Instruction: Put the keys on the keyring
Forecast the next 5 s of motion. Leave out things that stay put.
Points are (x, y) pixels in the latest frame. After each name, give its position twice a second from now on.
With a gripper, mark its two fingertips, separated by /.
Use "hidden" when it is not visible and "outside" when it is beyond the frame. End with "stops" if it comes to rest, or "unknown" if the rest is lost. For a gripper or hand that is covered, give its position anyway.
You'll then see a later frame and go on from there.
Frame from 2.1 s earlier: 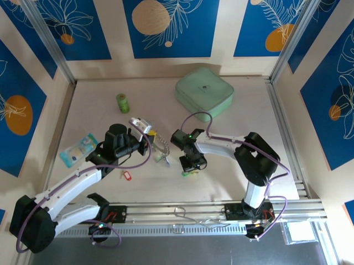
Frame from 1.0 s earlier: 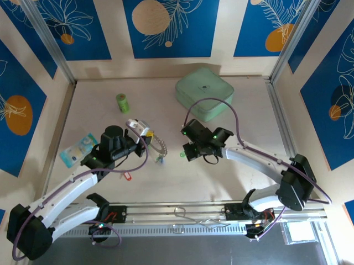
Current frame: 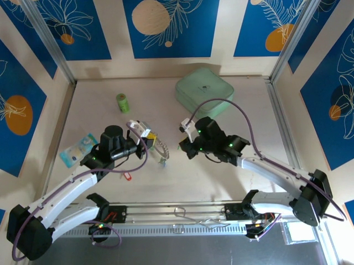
large metal keyring: (160, 147) (165, 151) (168, 154) (169, 155) (169, 156) (169, 157) (169, 156) (169, 156) (167, 156) (167, 152) (166, 150)
key with bright green tag: (180, 146) (175, 148) (171, 148) (171, 147) (172, 146) (173, 146) (172, 146) (171, 148) (169, 150) (168, 145) (168, 146)
key with green tag: (152, 149) (159, 152) (165, 154) (166, 155) (166, 156) (166, 156) (166, 156) (165, 156) (161, 158) (165, 155) (164, 153)
key with blue tag: (164, 163) (166, 170) (168, 176) (168, 177) (169, 178) (168, 178) (168, 177) (170, 177) (170, 178) (172, 174) (172, 171)
robot's left gripper: (155, 137)/(155, 137) (162, 145)/(162, 145) (166, 145)/(166, 145) (167, 147)/(167, 147) (168, 147)/(168, 147) (168, 148)/(168, 148) (168, 148)/(168, 148) (167, 146)/(167, 146) (164, 147)/(164, 148) (163, 141)/(163, 141) (163, 140)/(163, 140)
robot's right gripper: (181, 143)/(182, 142) (174, 142)/(174, 142) (170, 147)/(170, 147) (173, 142)/(173, 141) (172, 143)/(172, 143) (172, 145)/(172, 145) (171, 146)/(171, 146) (171, 149)/(171, 146) (181, 146)/(182, 139) (173, 148)/(175, 141) (169, 144)/(170, 137)

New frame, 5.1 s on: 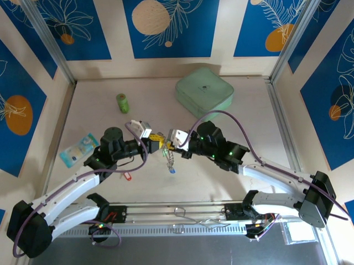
large metal keyring: (166, 150) (167, 150) (169, 151) (170, 152) (172, 155) (173, 160) stops
key with bright green tag: (168, 146) (168, 145) (170, 146) (173, 146) (174, 149) (172, 152) (174, 154) (176, 157) (175, 155) (174, 154) (172, 156)
key with green tag: (164, 153) (165, 152) (166, 152) (168, 153) (168, 158) (168, 162) (167, 164) (172, 162) (168, 181) (171, 177) (172, 177)
key with blue tag: (172, 171) (169, 168) (174, 169) (175, 170) (171, 175) (174, 183) (175, 182) (177, 177) (173, 183) (173, 180) (175, 177)
robot's left gripper: (163, 140)/(163, 140) (164, 139)/(164, 140) (165, 140)/(165, 140) (168, 145)/(168, 146) (170, 149)/(171, 149) (171, 150)/(171, 150) (170, 147)/(171, 151) (172, 151)/(172, 151) (172, 152)/(172, 153) (172, 149)/(172, 150) (172, 149)/(172, 150)
robot's right gripper: (168, 143)/(170, 137) (168, 141)/(169, 140) (168, 145)/(168, 144) (179, 141)/(180, 136) (174, 150)/(174, 144) (172, 150)/(172, 147) (172, 148)/(172, 147) (174, 150)/(174, 150) (176, 150)/(176, 145) (176, 153)/(176, 148) (175, 151)/(175, 150)

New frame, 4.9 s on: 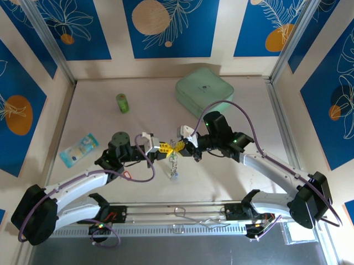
robot's right gripper: (175, 150)/(175, 150) (175, 152)/(175, 151) (179, 156)/(180, 147) (178, 151)/(178, 149) (177, 155)/(177, 153) (177, 151)/(178, 146) (175, 150)/(175, 150) (177, 151)/(177, 150) (175, 155)/(175, 155) (181, 155)/(182, 147) (177, 157)/(178, 152)

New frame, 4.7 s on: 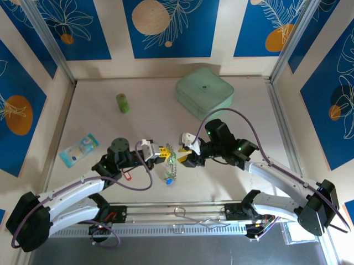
key with green tag: (167, 178) (169, 178) (171, 179) (168, 181) (170, 181) (171, 181) (171, 181) (169, 180) (173, 179) (176, 179) (176, 179)
key with blue tag: (169, 182) (171, 181) (173, 181) (171, 185) (170, 183) (171, 184) (171, 186) (171, 185) (175, 183) stops

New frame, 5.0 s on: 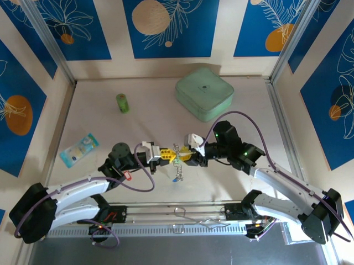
key with blue tag: (175, 181) (175, 182) (175, 183) (175, 184) (180, 183) (183, 180) (182, 182) (181, 184) (179, 183) stops

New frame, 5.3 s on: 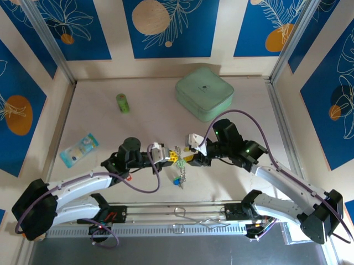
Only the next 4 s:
robot's right gripper: (184, 158)/(185, 150) (180, 158)/(181, 153) (180, 156)/(180, 155) (179, 158)/(179, 157) (182, 158)/(182, 151) (184, 161)/(185, 153) (184, 159)/(184, 158) (187, 158)/(187, 152) (180, 157)/(180, 156)

